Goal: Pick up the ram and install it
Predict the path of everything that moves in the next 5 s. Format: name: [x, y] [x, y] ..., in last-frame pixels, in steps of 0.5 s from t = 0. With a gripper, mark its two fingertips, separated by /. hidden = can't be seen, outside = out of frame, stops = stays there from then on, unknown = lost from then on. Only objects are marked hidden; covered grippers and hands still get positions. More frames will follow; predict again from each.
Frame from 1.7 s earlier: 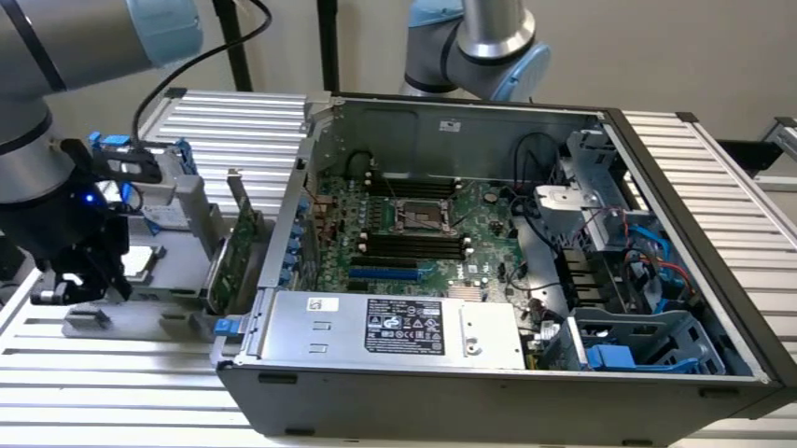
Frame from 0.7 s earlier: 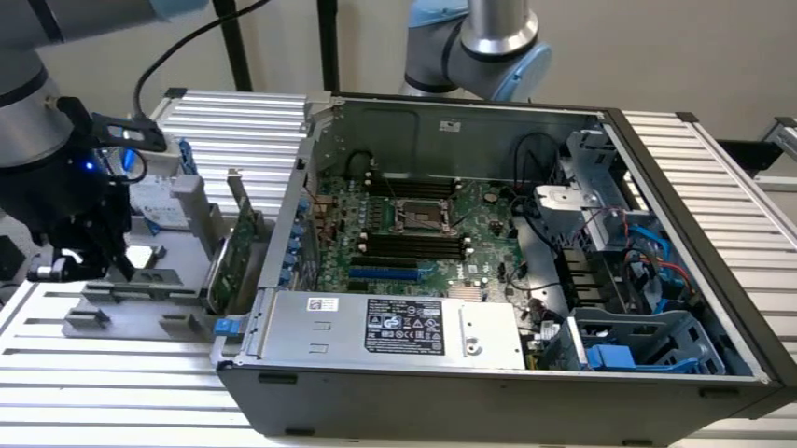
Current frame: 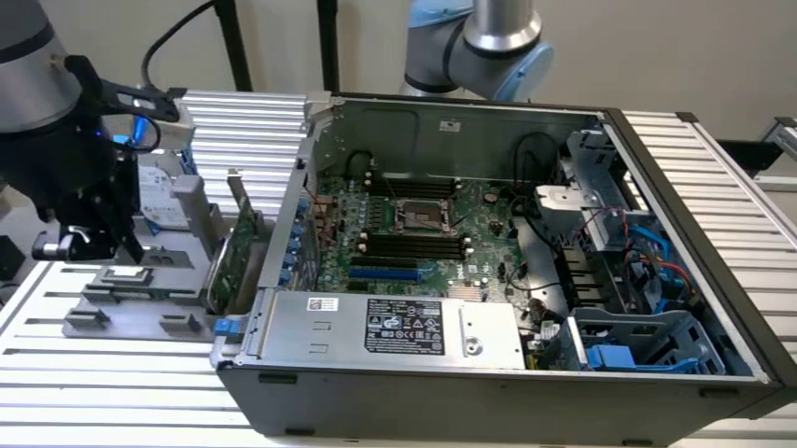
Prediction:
green RAM stick: [127, 259] [136, 245] [148, 231] [165, 219] [187, 213] [209, 210] [233, 209] [259, 208] [285, 208] [311, 208] [336, 208]
gripper: [130, 263]/[130, 263] [138, 249]/[138, 249] [151, 235]/[151, 235] [169, 221]/[169, 221] [189, 211]/[189, 211] [214, 209]/[214, 209] [238, 208]/[238, 208] [263, 208]/[263, 208] [288, 208]/[288, 208] [313, 208]/[313, 208] [338, 208]/[338, 208]

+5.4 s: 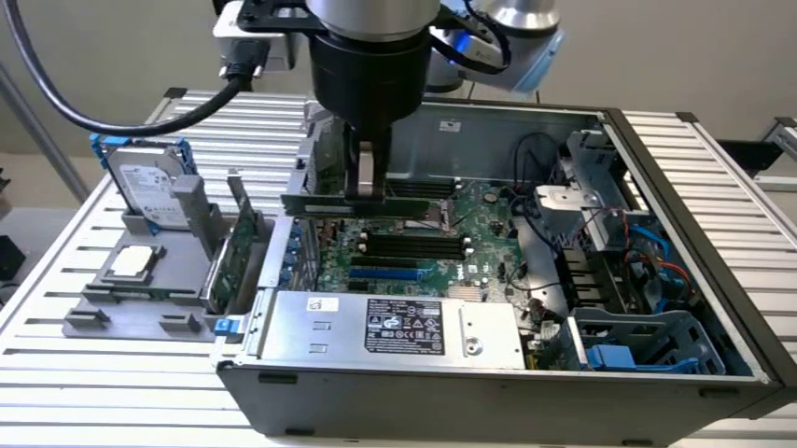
green RAM stick: [356, 208] [381, 208] [403, 210] [414, 203] [420, 195] [420, 188] stops
gripper: [357, 207]/[357, 207] [382, 208]/[382, 208] [406, 211]/[406, 211] [422, 208]/[422, 208] [426, 200]/[426, 200] [427, 193]/[427, 193] stops

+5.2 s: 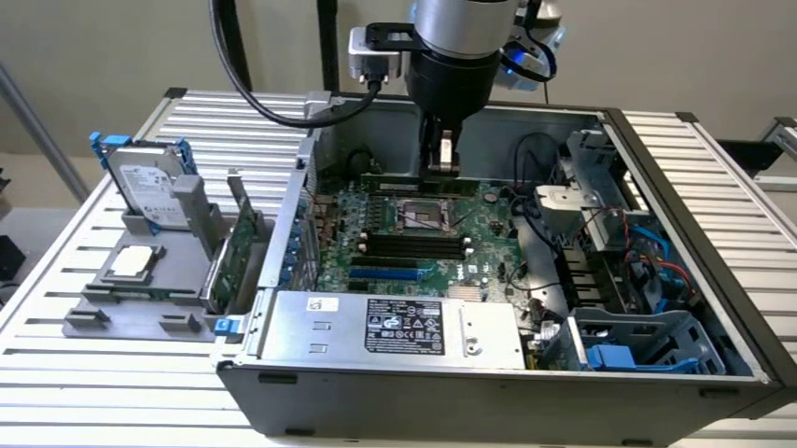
green RAM stick: [420, 185] [419, 187] [418, 189] [417, 191] [418, 195] [418, 200] [418, 206] [417, 211] [417, 216] [417, 222] [416, 228]
gripper: [426, 189]/[426, 189] [425, 193]/[425, 193] [423, 192]/[423, 192] [423, 195]/[423, 195] [423, 200]/[423, 200] [424, 205]/[424, 205] [423, 210]/[423, 210] [423, 215]/[423, 215] [423, 221]/[423, 221] [422, 226]/[422, 226] [422, 231]/[422, 231]

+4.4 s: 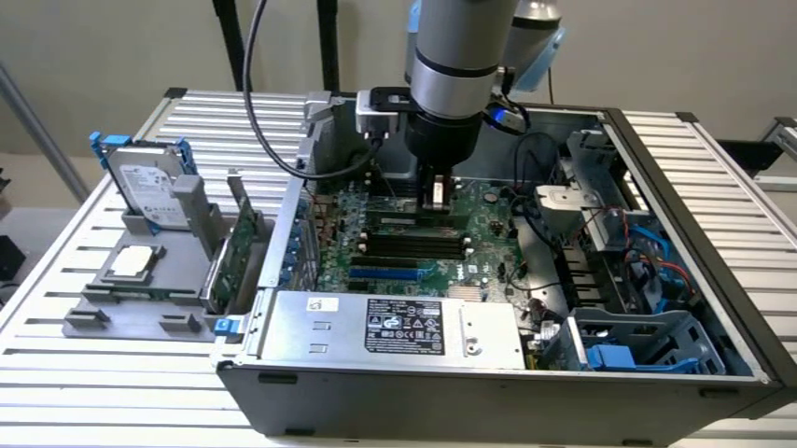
green RAM stick: [417, 220] [416, 226] [416, 232] [416, 236] stops
gripper: [422, 225]/[422, 225] [422, 230]/[422, 230] [421, 236]/[421, 236] [422, 241]/[422, 241] [423, 245]/[423, 245] stops

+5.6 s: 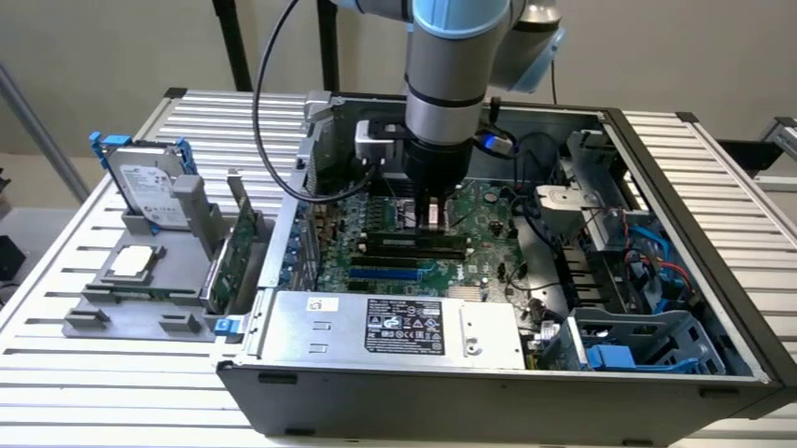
gripper: [422, 248]/[422, 248] [422, 249]/[422, 249] [422, 249]/[422, 249] [422, 248]/[422, 248] [421, 249]/[421, 249] [421, 250]/[421, 250] [421, 251]/[421, 251] [421, 222]/[424, 267] [421, 213]/[424, 258] [421, 238]/[421, 238] [421, 238]/[421, 238]

